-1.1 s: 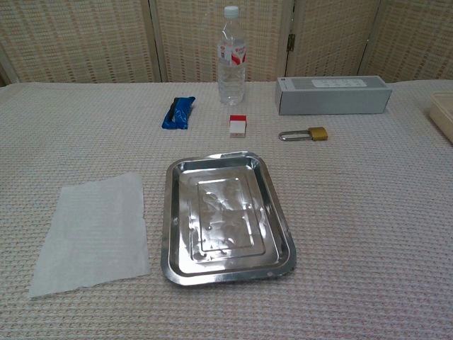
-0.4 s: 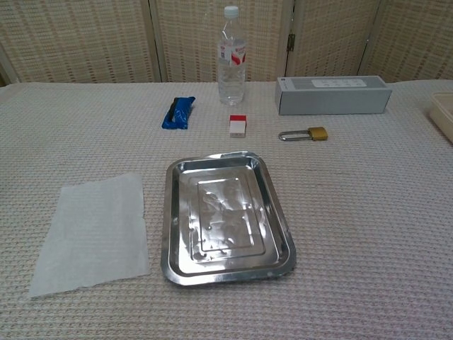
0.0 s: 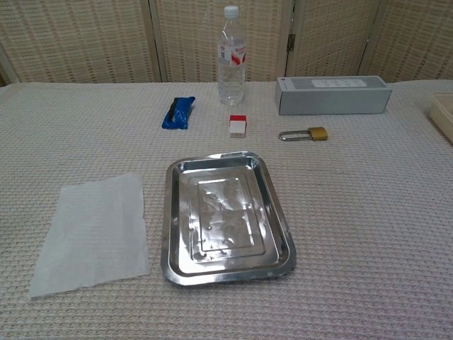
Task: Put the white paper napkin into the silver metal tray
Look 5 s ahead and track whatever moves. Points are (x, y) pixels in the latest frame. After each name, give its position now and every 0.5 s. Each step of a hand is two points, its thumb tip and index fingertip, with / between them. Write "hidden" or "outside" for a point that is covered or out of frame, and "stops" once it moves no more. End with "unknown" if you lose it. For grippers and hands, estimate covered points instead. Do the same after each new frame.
white paper napkin: (96, 233) (96, 233) (96, 233) (101, 230) (97, 210) (84, 181) (111, 153) (196, 147) (222, 203) (226, 209) (222, 212)
left robot hand: outside (8, 252)/(23, 224) (31, 269)/(47, 240) (52, 259)/(71, 230) (51, 230)/(71, 204) (34, 191)/(53, 169) (81, 141)/(92, 123) (153, 137)/(166, 115) (180, 186)/(188, 182) (181, 212)/(202, 203) (178, 220)/(201, 205)

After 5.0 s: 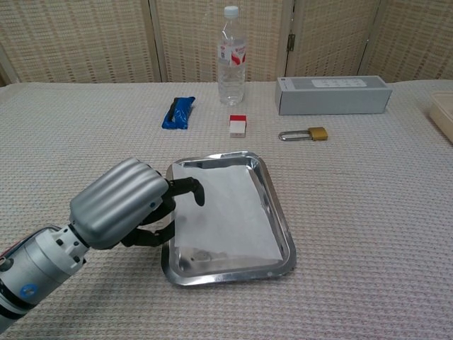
white paper napkin: (222, 212) (215, 215) (211, 220) (211, 220) (211, 220) (211, 220) (212, 219) (216, 217) (226, 215) (233, 215) (233, 215)
left robot hand: (178, 220)/(201, 205) (171, 227)/(195, 205) (152, 247)/(185, 200) (149, 215)/(172, 201) (139, 218)/(164, 220) (145, 223)/(173, 222) (155, 232)/(182, 232) (160, 236)/(186, 235) (171, 236)/(197, 236) (176, 227)/(203, 226) (158, 211)/(194, 208)

